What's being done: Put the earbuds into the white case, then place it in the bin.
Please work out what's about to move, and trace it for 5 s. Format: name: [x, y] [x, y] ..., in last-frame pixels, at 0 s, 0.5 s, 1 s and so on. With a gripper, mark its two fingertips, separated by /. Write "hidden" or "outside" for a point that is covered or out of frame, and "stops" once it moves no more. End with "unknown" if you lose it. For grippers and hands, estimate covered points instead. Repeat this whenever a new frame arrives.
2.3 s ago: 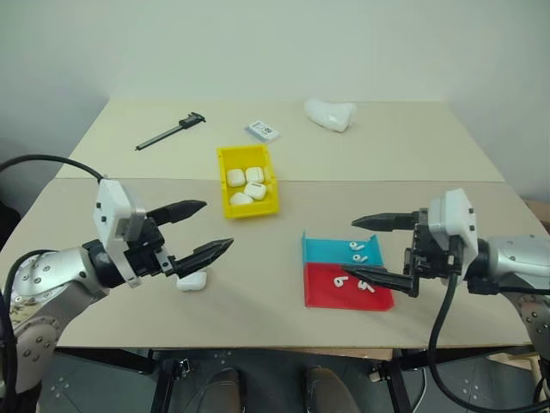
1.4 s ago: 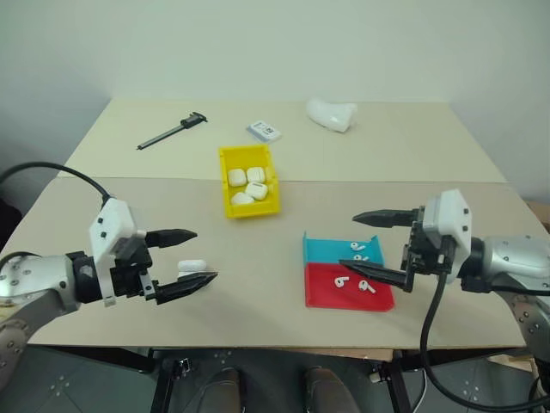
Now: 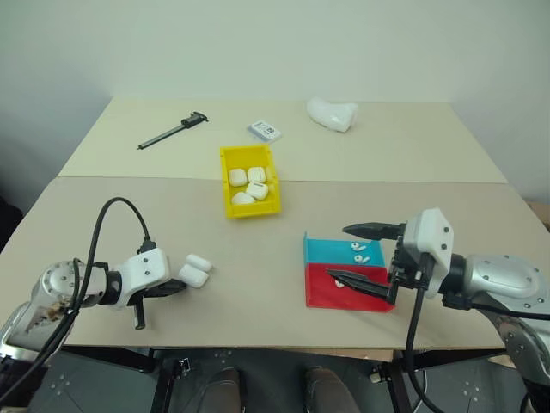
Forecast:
white earbud charging case: [195, 271] [197, 268] [197, 267] [198, 267] [199, 266] [199, 265] [232, 241] [272, 211] [292, 205] [296, 211] [298, 213]
left gripper: [186, 283]/[187, 286] [184, 270]/[187, 284] [184, 259]/[187, 287] [185, 258]/[187, 292] [191, 255]/[194, 286] [198, 252]/[201, 281] [229, 228]/[237, 261] [269, 199]/[283, 236] [289, 192]/[305, 232] [293, 198]/[309, 239] [295, 200]/[312, 241]
right gripper: [342, 230]/[325, 271] [338, 235]/[323, 277] [333, 240]/[320, 284] [329, 243]/[317, 290] [329, 244]/[315, 290] [328, 244]/[314, 291] [339, 247]/[330, 289] [353, 251]/[351, 287] [360, 259]/[360, 289] [359, 269]/[362, 292] [355, 274]/[360, 294]

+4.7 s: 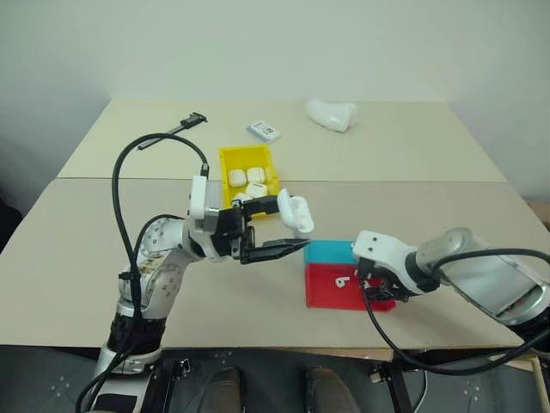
white earbud charging case: [297, 213] [299, 213] [297, 213] [298, 206] [310, 201] [318, 199] [317, 201] [317, 200] [316, 198] stops
white earbud: [365, 286] [365, 286] [364, 286] [350, 223] [340, 193] [327, 174] [323, 184] [321, 188] [320, 185] [317, 185] [315, 186]
left gripper: [294, 200]/[310, 241] [297, 200]/[313, 241] [295, 200]/[311, 241] [296, 193]/[312, 232] [307, 188]/[324, 230] [314, 186]/[332, 230] [314, 188]/[331, 232] [314, 188]/[331, 231] [312, 186]/[331, 228] stops
right gripper: [357, 272]/[363, 293] [353, 275]/[358, 295] [360, 282]/[362, 290] [348, 220]/[345, 226] [338, 187]/[333, 197] [325, 165]/[316, 177] [332, 162]/[318, 185] [354, 152]/[334, 183] [353, 200]/[350, 219] [353, 228]/[357, 241] [352, 236]/[356, 245]

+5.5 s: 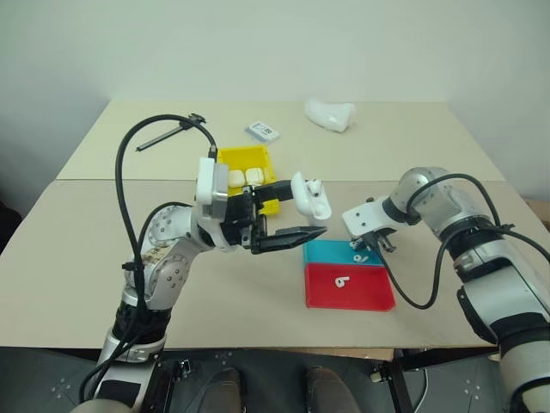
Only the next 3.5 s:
white earbud charging case: [311, 200] [312, 200] [316, 196] [318, 196] [319, 198] [332, 216] [334, 218] [317, 192]
white earbud: [314, 187] [315, 188] [320, 183] [321, 184] [323, 186] [334, 206] hidden hidden
white earbud: [357, 246] [349, 234] [376, 144] [329, 192] [327, 204] [339, 223] [346, 231] hidden
left gripper: [307, 188]/[327, 229] [308, 188]/[328, 230] [312, 184]/[333, 226] [315, 184]/[334, 226] [315, 186]/[334, 228] [328, 205]/[343, 245] [331, 205]/[346, 243] [312, 178]/[329, 212]
right gripper: [351, 244]/[355, 249] [346, 230]/[347, 238] [376, 135]/[368, 150] [331, 183]/[321, 199] [333, 188]/[323, 224] [346, 176]/[344, 180] [313, 208]/[311, 212] [341, 187]/[339, 190]

